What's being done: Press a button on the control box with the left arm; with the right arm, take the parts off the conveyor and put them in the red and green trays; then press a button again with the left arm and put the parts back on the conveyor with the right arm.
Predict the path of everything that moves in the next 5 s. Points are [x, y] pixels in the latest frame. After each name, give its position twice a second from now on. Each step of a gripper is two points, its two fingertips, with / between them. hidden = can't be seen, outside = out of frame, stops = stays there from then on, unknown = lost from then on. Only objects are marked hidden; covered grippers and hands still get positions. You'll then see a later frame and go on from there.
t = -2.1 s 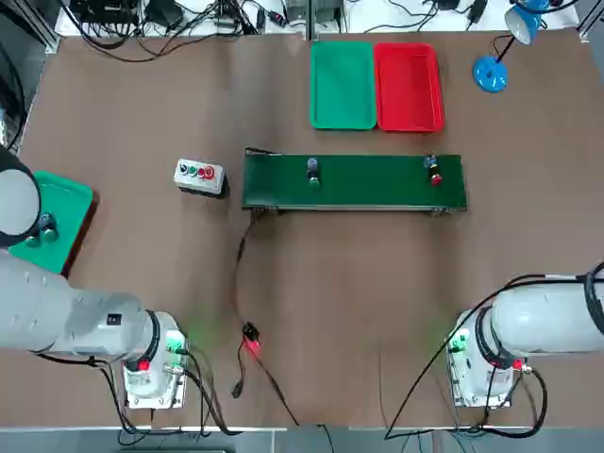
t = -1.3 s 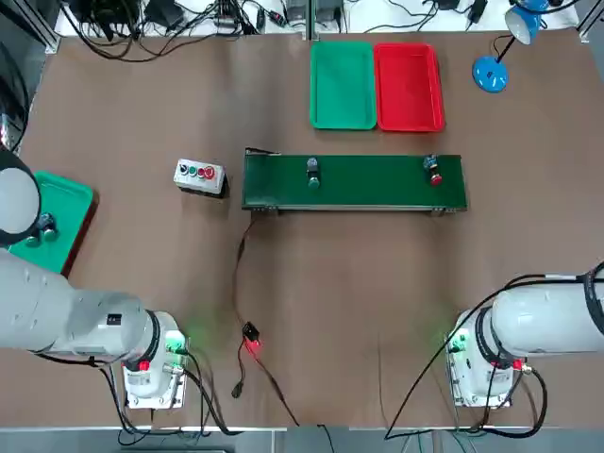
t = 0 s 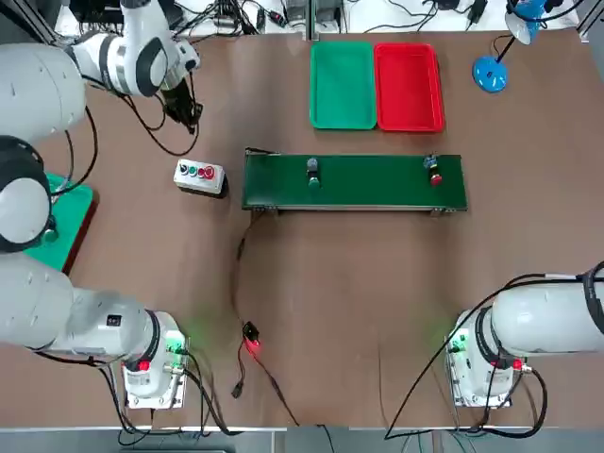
left gripper: [191, 133]/[193, 132] [192, 163]/[195, 162] [193, 169]/[196, 168] [196, 171]/[199, 170] [198, 173]/[201, 172] [199, 175]/[202, 174] [197, 169]/[200, 168] [187, 146]/[191, 145] outside outside outside
right gripper: outside outside outside outside outside outside outside outside [473, 53]/[502, 55] [447, 94]/[476, 92] [429, 139]/[455, 134]

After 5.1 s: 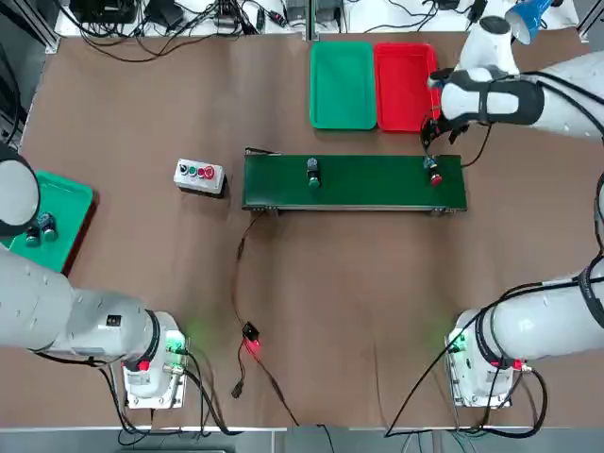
red push-button part: [433, 171] [433, 171] [433, 171] [434, 171] [434, 169] [434, 144] [431, 102] [423, 98] stops
right gripper: [426, 148]/[451, 143] [423, 160]/[446, 156] [423, 168]/[442, 164] [426, 170]/[440, 167] [428, 169]/[439, 166] [428, 144]/[439, 142] [427, 102]/[437, 99] [418, 99]/[428, 96] [417, 98]/[429, 95] [415, 85]/[437, 82] [428, 54]/[454, 52]

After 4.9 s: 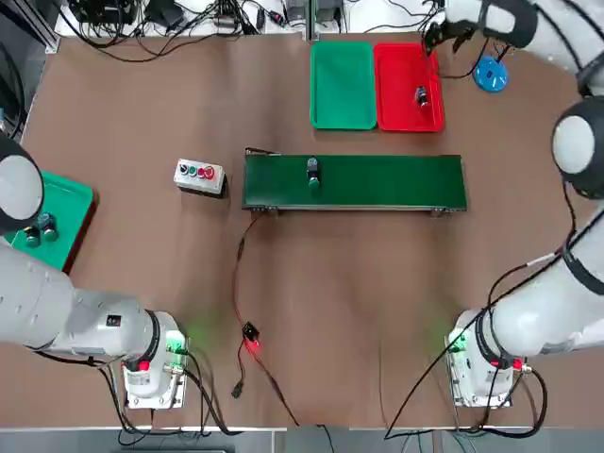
right gripper: [428, 54]/[454, 52] outside outside outside outside outside outside [427, 40]/[458, 37] [367, 93]/[400, 88] [328, 127]/[359, 127] [306, 150]/[334, 152]

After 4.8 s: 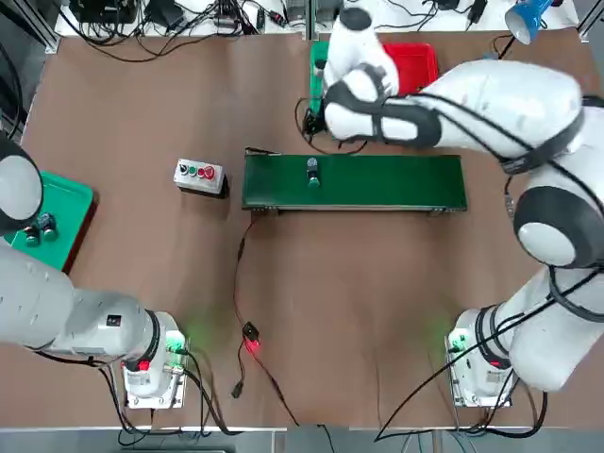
right gripper: [310, 143]/[339, 146] [301, 160]/[326, 160] [304, 167]/[322, 166] [308, 173]/[319, 172] [308, 168]/[319, 167] [325, 127]/[336, 126] [338, 100]/[350, 99] [346, 96]/[358, 95] [351, 95]/[363, 94] [351, 98]/[364, 97] [348, 92]/[368, 91]

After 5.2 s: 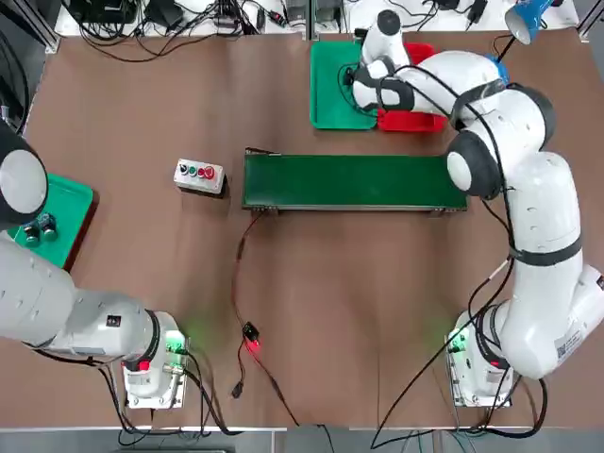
left gripper: outside outside outside outside outside outside outside outside [111, 34]/[142, 33] [142, 74]/[161, 74] [156, 89]/[160, 88]
right gripper: [347, 90]/[369, 89] [371, 39]/[394, 38] outside outside outside outside outside outside outside outside outside

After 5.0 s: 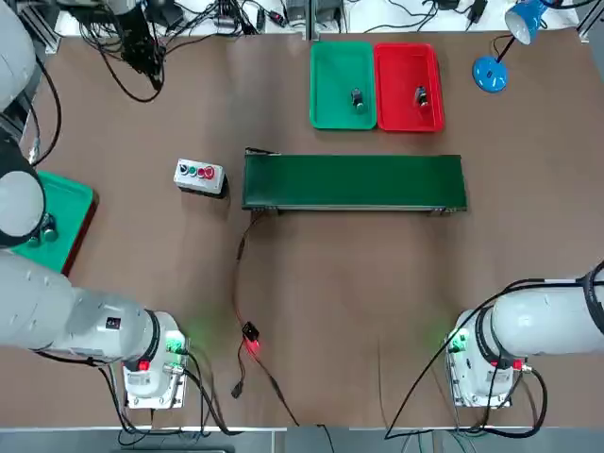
left gripper: [156, 89]/[160, 88] [174, 139]/[176, 138] [180, 164]/[183, 163] [185, 172]/[188, 171] [188, 172]/[191, 171] [189, 169]/[192, 168] [185, 152]/[188, 151] outside outside outside outside

